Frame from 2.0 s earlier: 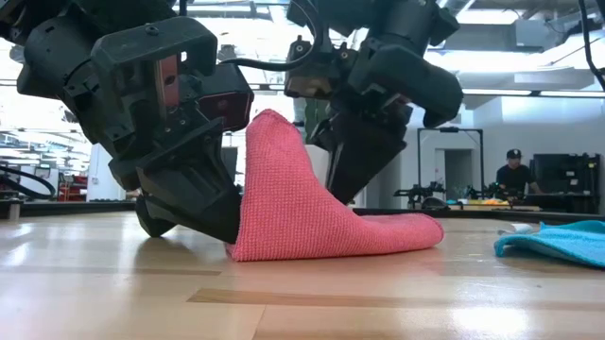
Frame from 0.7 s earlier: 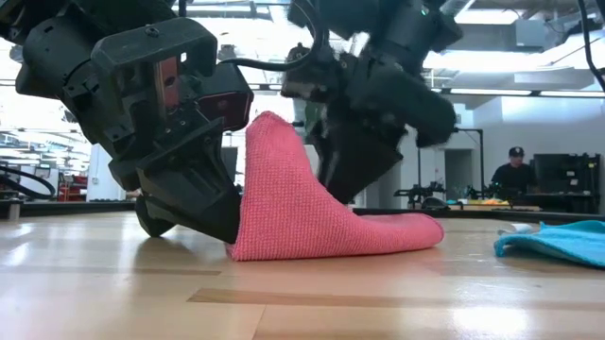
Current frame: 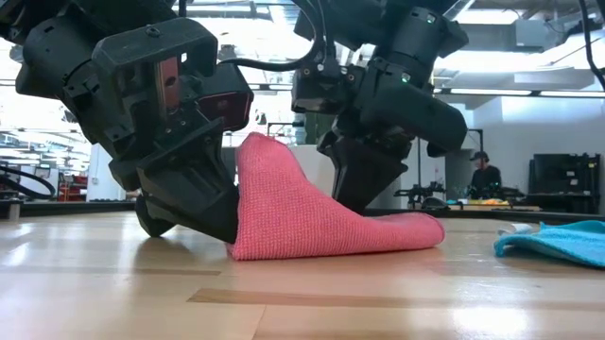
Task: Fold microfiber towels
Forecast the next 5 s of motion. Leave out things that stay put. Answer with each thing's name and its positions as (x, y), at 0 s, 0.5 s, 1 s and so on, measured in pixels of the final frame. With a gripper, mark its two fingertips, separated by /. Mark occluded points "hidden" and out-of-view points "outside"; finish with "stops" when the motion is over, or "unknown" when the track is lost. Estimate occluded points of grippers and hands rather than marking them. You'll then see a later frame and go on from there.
pink microfiber towel: (312, 217) (313, 216) (314, 215) (314, 212) (314, 211) (315, 206) (317, 200) (323, 209) (330, 218) (337, 227) (337, 227)
robot's left gripper: (250, 246)/(250, 246) (249, 246)/(249, 246) (256, 185)/(256, 185) (210, 109)/(210, 109) (249, 41)/(249, 41) (248, 54)/(248, 54) (246, 66)/(246, 66) (251, 69)/(251, 69) (259, 100)/(259, 100) (267, 85)/(267, 85) (283, 128)/(283, 128)
robot's right gripper: (336, 230)/(335, 229) (360, 225)/(359, 225) (337, 189)/(335, 190) (346, 137)/(340, 143) (336, 210)/(330, 208) (334, 246)/(327, 241) (325, 167)/(325, 168) (355, 204)/(353, 204) (371, 202)/(369, 202) (379, 190)/(374, 193) (374, 134)/(372, 141)

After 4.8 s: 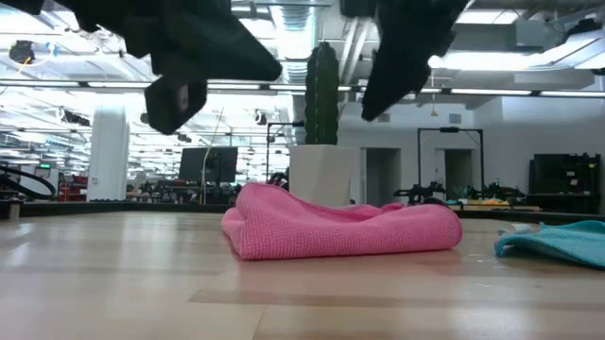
pink microfiber towel: (337, 227) (337, 227) (338, 229) (336, 229) (336, 230) (333, 230) (329, 230) (325, 230) (321, 230) (318, 231) (315, 231)
robot's left gripper: (278, 74)/(278, 74) (290, 176)/(290, 176) (300, 110)/(300, 110) (290, 160)/(290, 160) (264, 216)/(264, 216) (258, 222)/(258, 222) (255, 224)/(255, 224) (249, 229)/(249, 229) (262, 190)/(262, 190) (263, 189)/(263, 189) (247, 236)/(247, 236)
robot's right gripper: (369, 112)/(367, 124) (383, 215)/(381, 211) (390, 237)/(390, 233) (359, 216)/(362, 216) (350, 217)/(355, 217) (343, 168)/(349, 172) (363, 164)/(367, 173) (406, 228)/(408, 230) (374, 109)/(374, 119) (347, 202)/(352, 205) (346, 221)/(352, 224)

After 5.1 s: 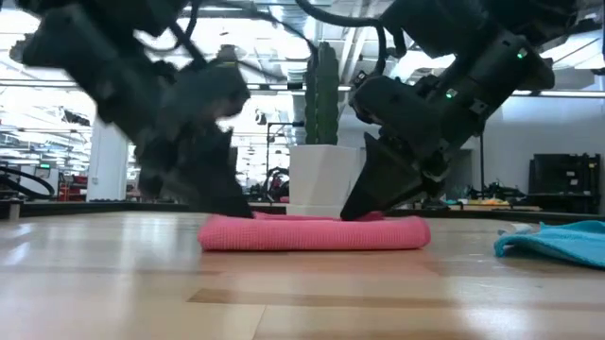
pink microfiber towel: (315, 231) (314, 231) (314, 231) (314, 231) (309, 233) (308, 233) (308, 233) (308, 233) (308, 233) (301, 233) (270, 232)
robot's left gripper: (251, 218)/(251, 218) (258, 180)/(258, 180) (249, 239)/(249, 239) (261, 234)/(261, 234) (253, 230)/(253, 230) (254, 230)/(254, 230) (280, 95)/(280, 95) (233, 228)/(233, 228) (255, 165)/(255, 165) (212, 264)/(212, 264) (228, 147)/(228, 147)
robot's right gripper: (344, 219)/(350, 222) (344, 219)/(350, 222) (351, 228)/(356, 230) (351, 228)/(356, 230) (331, 179)/(336, 186) (315, 184)/(323, 194) (320, 228)/(330, 236) (319, 229)/(328, 237) (321, 230)/(330, 238) (321, 231)/(330, 238) (324, 235)/(334, 242)

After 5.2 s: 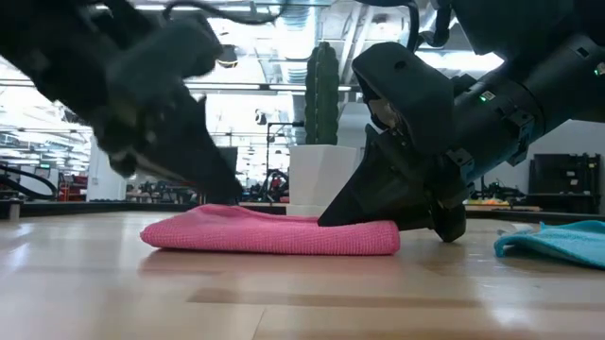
pink microfiber towel: (270, 232) (268, 232) (266, 232) (266, 232) (266, 232) (266, 232) (294, 229) (312, 221) (312, 212) (305, 204) (296, 201)
robot's left gripper: (239, 196)/(239, 196) (211, 236)/(211, 236) (245, 140)/(245, 140) (230, 184)/(236, 180) (220, 212)/(238, 204) (212, 229)/(230, 224) (237, 225)/(241, 224) (270, 188)/(271, 188) (262, 168)/(263, 168) (264, 122)/(264, 122) (251, 106)/(251, 106)
robot's right gripper: (324, 235)/(333, 243) (326, 239)/(335, 246) (319, 187)/(327, 198) (343, 169)/(359, 181) (327, 216)/(349, 224) (325, 228)/(344, 234) (338, 226)/(340, 226) (354, 175)/(354, 175) (364, 168)/(365, 169) (377, 161)/(378, 162) (371, 151)/(374, 153)

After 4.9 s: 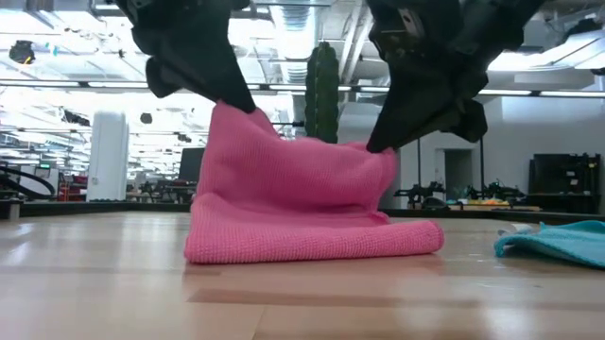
pink microfiber towel: (297, 200) (295, 206) (295, 209) (293, 214) (288, 222) (283, 228) (282, 232) (282, 235) (283, 238) stops
robot's left gripper: (250, 111)/(250, 111) (262, 114)/(262, 114) (256, 115)/(256, 115) (249, 152)/(249, 152) (253, 162)/(253, 162) (272, 128)/(256, 84) (241, 128)/(241, 108) (235, 217)/(234, 213) (220, 239)/(211, 236) (254, 147)/(250, 130) (235, 163)/(229, 152)
robot's right gripper: (371, 150)/(374, 153) (372, 159)/(377, 164) (383, 172)/(387, 178) (384, 171)/(387, 176) (348, 134)/(352, 143) (374, 199)/(377, 206) (392, 233)/(394, 238) (377, 224)/(380, 231) (352, 142)/(356, 153) (402, 219)/(411, 227) (365, 187)/(392, 211)

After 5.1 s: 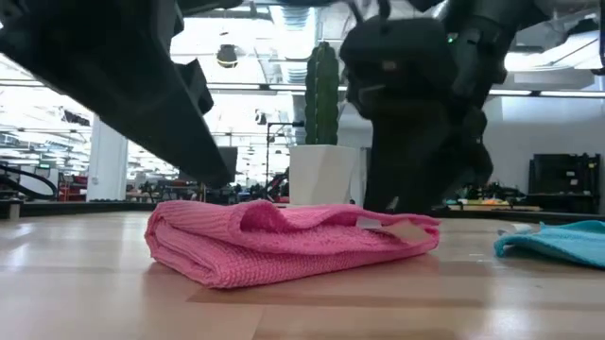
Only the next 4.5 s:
pink microfiber towel: (284, 241) (282, 241) (282, 241) (282, 241) (282, 241) (291, 241) (324, 235) (299, 143) hidden hidden
robot's left gripper: (228, 178)/(220, 169) (224, 97)/(224, 75) (158, 203)/(210, 152) (141, 224)/(231, 156) (141, 272)/(237, 213) (200, 294)/(257, 259) (249, 286)/(252, 284) (246, 96)/(246, 96) outside outside
robot's right gripper: (366, 208)/(394, 227) (345, 168)/(374, 190) (421, 79)/(441, 105) (430, 69)/(448, 98) (424, 65)/(443, 95) (423, 60)/(444, 92) (439, 50)/(459, 86) outside/(485, 39) outside/(474, 29) outside/(464, 36)

